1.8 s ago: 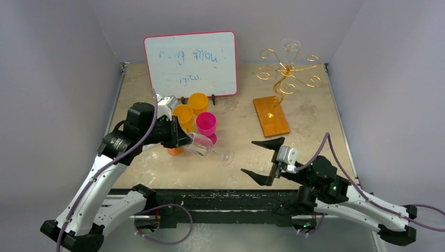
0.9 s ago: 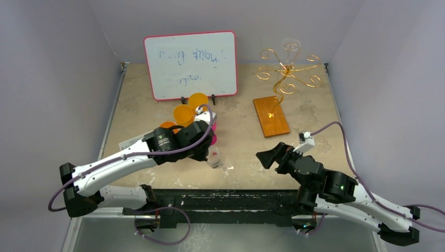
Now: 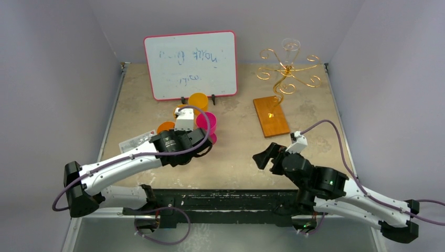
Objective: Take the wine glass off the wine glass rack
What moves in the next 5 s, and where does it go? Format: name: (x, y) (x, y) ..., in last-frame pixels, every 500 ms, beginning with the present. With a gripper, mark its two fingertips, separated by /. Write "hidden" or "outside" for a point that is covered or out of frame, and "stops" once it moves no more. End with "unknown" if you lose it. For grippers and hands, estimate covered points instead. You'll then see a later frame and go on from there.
robot's left gripper: (182, 142)/(183, 142) (180, 140)/(181, 140) (181, 140)/(182, 139) (181, 140)/(183, 140) (178, 138)/(184, 138) (174, 132)/(184, 131) (164, 113)/(187, 110) (159, 104)/(184, 100) (140, 105)/(166, 100) (137, 99)/(162, 95) (139, 91)/(164, 87)
robot's right gripper: (254, 156)/(271, 159) (256, 155)/(272, 159) (256, 155)/(272, 159) (258, 154)/(274, 160) (259, 153)/(275, 159) (261, 151)/(276, 157) (262, 149)/(280, 157) (287, 125)/(301, 138) (321, 96)/(332, 113) (335, 60)/(349, 73) (303, 31)/(320, 37)

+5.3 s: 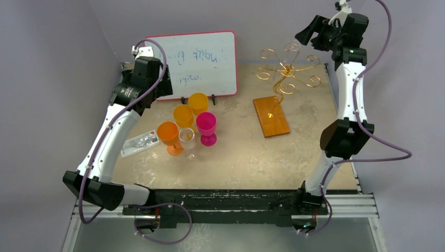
robot's left gripper: (139, 90)/(164, 87) (142, 93)/(167, 90) (142, 96)/(167, 94) (139, 100)/(164, 98) (134, 106)/(160, 103) (132, 113)/(158, 109) (133, 114)/(158, 110) (129, 117)/(155, 112) (125, 129)/(151, 121) (130, 131)/(155, 123) (132, 130)/(157, 123)
robot's right gripper: (296, 36)/(311, 39) (290, 43)/(295, 45) (292, 42)/(295, 44) (292, 41)/(295, 43) (295, 39)/(296, 40) (293, 41)/(294, 42) (298, 44)/(298, 44) (305, 43)/(305, 43) (303, 47)/(303, 47) (294, 44)/(294, 44) (289, 41)/(289, 41)

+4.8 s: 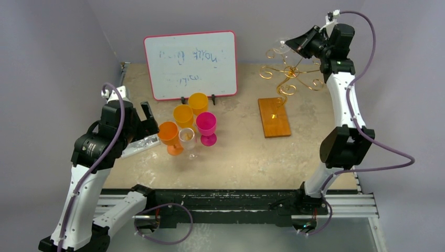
tall clear flute glass: (282, 60) (298, 53) (313, 57) (320, 78) (314, 105) (289, 125) (278, 128) (271, 131) (267, 135) (263, 139) (262, 139)
robot's left gripper: (131, 130)/(156, 123) (133, 125)/(158, 117) (138, 120)/(162, 112) (137, 128)/(160, 120) (146, 132)/(166, 124) (159, 127)/(176, 120) (172, 120)/(187, 113) (195, 117)/(212, 114) (224, 124)/(243, 126) (238, 126)/(257, 130) (245, 132)/(262, 136)
robot's right gripper: (288, 42)/(288, 42) (301, 34)/(301, 34) (333, 31)/(333, 31) (335, 68)/(335, 68) (330, 95)/(330, 95) (299, 118)/(299, 118) (282, 128)/(282, 128) (275, 127)/(275, 127) (269, 131)/(269, 131) (266, 133)/(266, 133) (265, 134)/(265, 134)

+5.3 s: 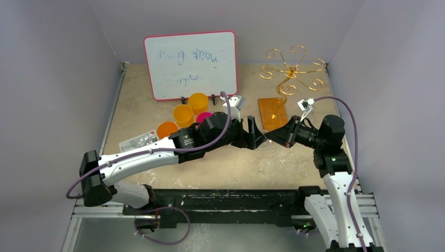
tall clear flute glass: (261, 140) (260, 139) (259, 137) (258, 135) (260, 134) (251, 129) (235, 122) (227, 127) (220, 133) (218, 137) (218, 141)
robot's left gripper: (249, 133)/(266, 138) (257, 141)/(260, 142) (260, 142)/(261, 142) (258, 141)/(259, 142) (239, 132)/(253, 136) (216, 103)/(231, 101) (189, 94)/(202, 87) (195, 97)/(207, 90) (198, 102)/(209, 96) (201, 119)/(209, 118) (206, 129)/(209, 130)
robot's right gripper: (265, 134)/(265, 134) (264, 135)/(265, 135) (264, 139)/(266, 137) (263, 144)/(263, 144) (262, 146)/(262, 146) (255, 143)/(255, 143) (238, 146)/(238, 146) (239, 156)/(239, 156) (239, 159)/(239, 159) (241, 161)/(241, 160) (245, 158)/(245, 158)

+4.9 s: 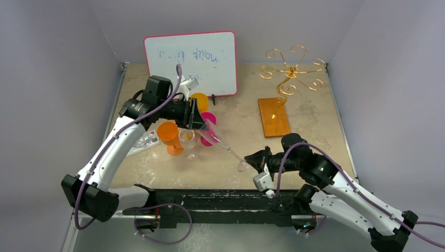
tall clear flute glass: (218, 141) (218, 142) (218, 142) (218, 143) (216, 139) (214, 140) (214, 143) (214, 147) (212, 145) (210, 142) (208, 142)
robot's left gripper: (205, 128)/(209, 129) (208, 131)/(209, 132) (207, 131)/(208, 132) (207, 132)/(208, 132) (206, 130)/(207, 130) (197, 125)/(198, 126) (201, 133)/(202, 134) (203, 140)/(205, 141) (203, 144)/(205, 145) (206, 140)/(207, 141) (205, 139)/(207, 140)
robot's right gripper: (245, 159)/(245, 159) (247, 157)/(247, 157) (247, 158)/(246, 156) (247, 161)/(245, 153) (247, 162)/(245, 153) (250, 164)/(249, 153) (255, 171)/(264, 143) (250, 134)/(264, 132) (250, 140)/(267, 149) (266, 135)/(279, 148) (273, 135)/(286, 147)

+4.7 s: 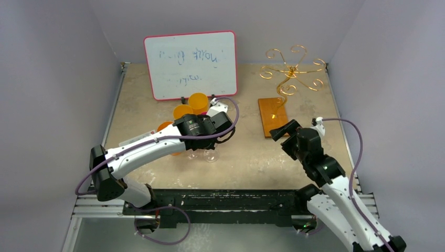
robot's left gripper: (204, 139)/(206, 140) (205, 139)/(207, 140) (205, 138)/(209, 140) (208, 137)/(209, 137) (206, 136)/(208, 137) (204, 136)/(206, 137) (204, 137)/(205, 138) (201, 135)/(206, 136) (197, 129)/(208, 131) (178, 113)/(197, 114) (150, 102)/(174, 97)
robot's right gripper: (271, 131)/(284, 144) (272, 137)/(286, 149) (271, 138)/(286, 150) (271, 138)/(286, 150) (271, 138)/(286, 150) (271, 138)/(286, 150) (271, 138)/(286, 150) (271, 138)/(286, 150) (271, 139)/(286, 151) (275, 133)/(289, 146) (286, 128)/(296, 142)

